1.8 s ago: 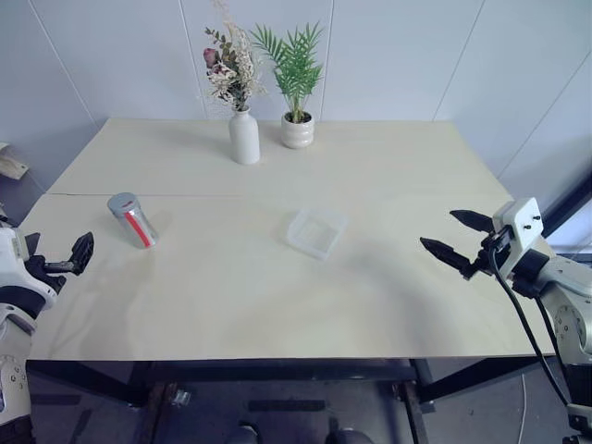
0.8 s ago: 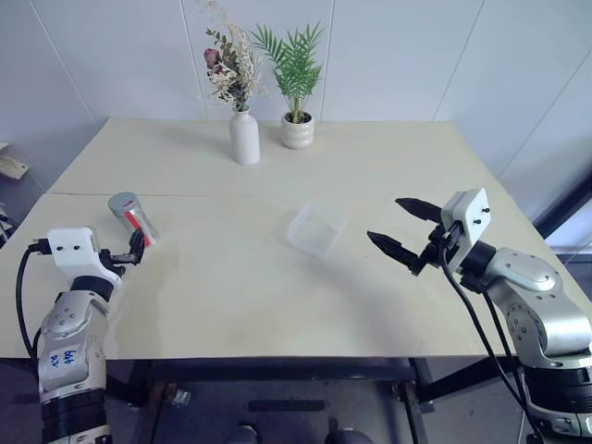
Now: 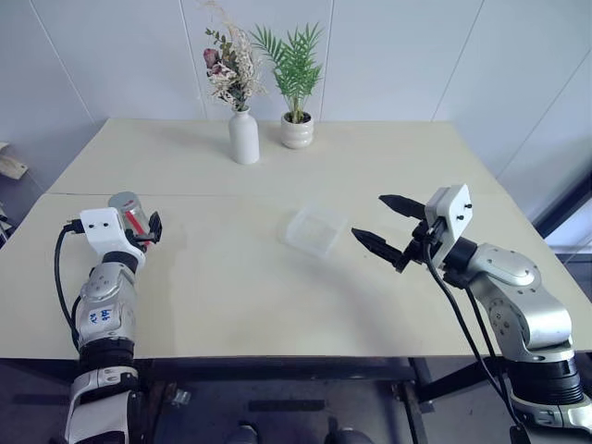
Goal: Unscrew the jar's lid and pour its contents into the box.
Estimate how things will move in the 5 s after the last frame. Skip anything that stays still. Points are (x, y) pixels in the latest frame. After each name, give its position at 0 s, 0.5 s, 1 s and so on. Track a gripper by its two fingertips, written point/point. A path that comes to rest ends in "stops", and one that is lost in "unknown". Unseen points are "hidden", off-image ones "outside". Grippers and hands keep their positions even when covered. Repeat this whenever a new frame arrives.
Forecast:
silver jar with red stripe: (134, 223) (136, 222) (139, 220) (177, 218) (224, 218) (270, 223) (303, 229) (312, 234) (313, 236) (313, 240) (313, 244)
gray lid with red arrow: (122, 203) (125, 201) (128, 200) (170, 196) (220, 195) (269, 198) (302, 202) (312, 207) (313, 209) (313, 213) (314, 217)
left gripper: (110, 212)/(156, 211) (114, 210)/(155, 209) (117, 207)/(154, 207) (163, 204)/(186, 211) (217, 201)/(232, 216) (269, 203)/(279, 223) (303, 209)/(308, 231) (312, 213)/(317, 236) (313, 215)/(317, 238) (313, 218)/(317, 243) (314, 221)/(316, 248)
right gripper: (378, 197)/(352, 228) (379, 197)/(353, 229) (380, 197)/(355, 229) (376, 193)/(350, 226) (370, 187)/(343, 223) (343, 181)/(316, 218) (319, 179)/(288, 212) (312, 182)/(280, 212) (309, 187)/(283, 213) (304, 193)/(284, 217) (300, 196)/(282, 225)

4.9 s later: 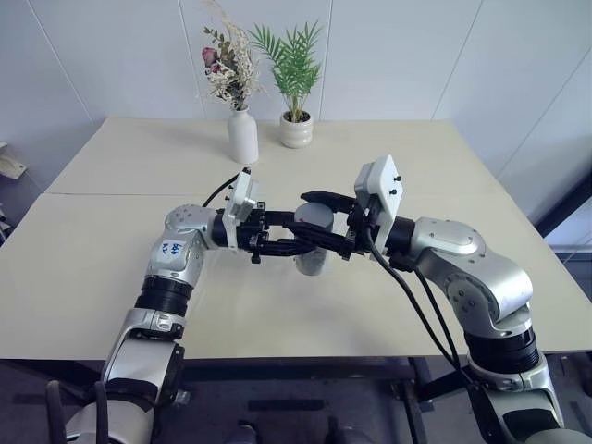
gray lid with red arrow: (314, 216) (314, 220) (315, 223) (317, 223) (319, 222) (321, 222) (316, 221) (311, 222) (318, 226) stops
right gripper: (301, 195)/(282, 223) (298, 199)/(280, 233) (295, 204)/(279, 244) (296, 202)/(281, 244) (298, 199)/(284, 241) (301, 196)/(288, 238) (321, 196)/(308, 240) (336, 196)/(323, 241) (310, 191)/(298, 237) (302, 194)/(290, 238) (316, 194)/(303, 238)

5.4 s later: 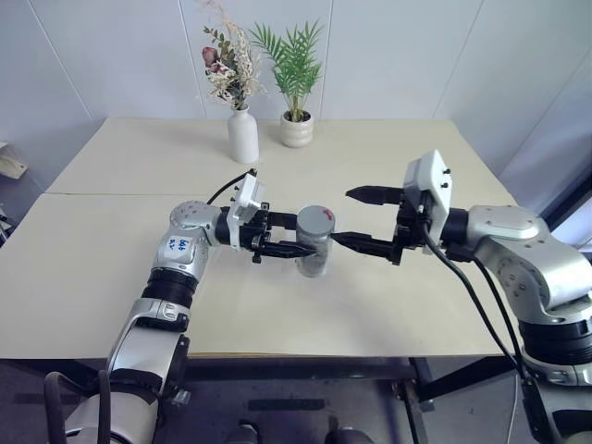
right gripper: (345, 193)/(329, 235) (335, 193)/(321, 235) (309, 193)/(297, 236) (297, 190)/(285, 232) (296, 188)/(284, 230) (302, 192)/(290, 234) (326, 198)/(313, 240) (341, 195)/(327, 238) (335, 194)/(320, 237) (312, 193)/(298, 236) (304, 191)/(290, 234)

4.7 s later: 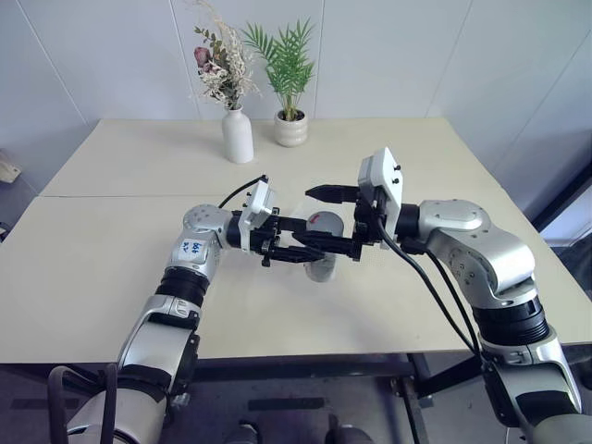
right gripper: (305, 192)/(291, 235) (303, 191)/(290, 233) (315, 197)/(302, 240) (327, 200)/(313, 242) (342, 201)/(327, 243) (341, 202)/(326, 245) (324, 200)/(310, 243) (316, 199)/(302, 242) (314, 203)/(303, 238) (311, 203)/(302, 233) (309, 196)/(303, 228)

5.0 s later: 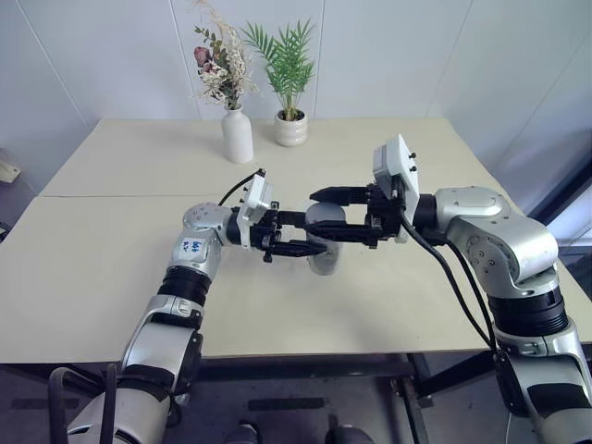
silver jar with red stripe: (325, 242) (325, 242) (324, 256) (324, 264) (286, 226) (271, 226) (256, 208) (250, 191) (264, 189) (278, 183) (299, 172)
gray lid with red arrow: (326, 216) (325, 216) (338, 197) (349, 179) (405, 210) (399, 259) (396, 273) (395, 279) stops
left gripper: (325, 221)/(327, 248) (325, 221)/(327, 249) (325, 236)/(327, 263) (325, 244)/(326, 270) (286, 207)/(290, 231) (271, 209)/(278, 229) (255, 193)/(263, 212) (248, 177)/(257, 195) (268, 178)/(273, 198) (286, 174)/(287, 194) (302, 161)/(305, 180)
right gripper: (309, 196)/(303, 228) (308, 196)/(303, 228) (320, 174)/(315, 209) (332, 154)/(326, 191) (400, 188)/(380, 210) (400, 242)/(378, 253) (403, 246)/(375, 261) (406, 234)/(377, 262) (431, 233)/(403, 265) (452, 231)/(424, 265) (453, 225)/(425, 260)

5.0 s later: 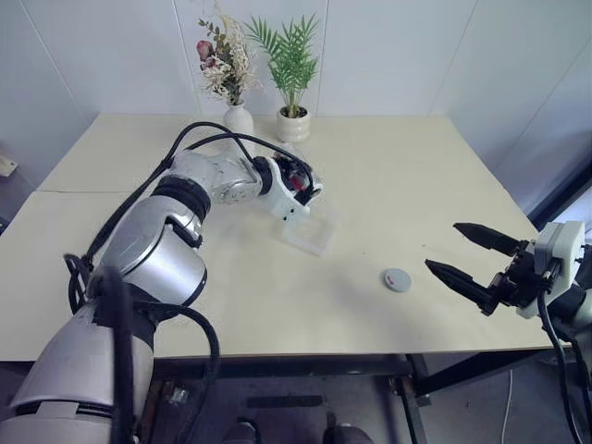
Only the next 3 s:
silver jar with red stripe: (299, 172) (312, 167) (315, 162) (292, 162) (253, 180) (251, 217) (251, 218)
left gripper: (302, 161)/(305, 180) (316, 163)/(321, 176) (318, 159)/(323, 172) (291, 154)/(298, 170) (243, 170)/(263, 180) (240, 204)/(259, 216) (236, 206)/(263, 227)
right gripper: (453, 225)/(425, 260) (450, 222)/(423, 258) (448, 221)/(422, 257) (446, 218)/(421, 254) (439, 218)/(419, 256) (434, 217)/(415, 256) (434, 218)/(415, 257)

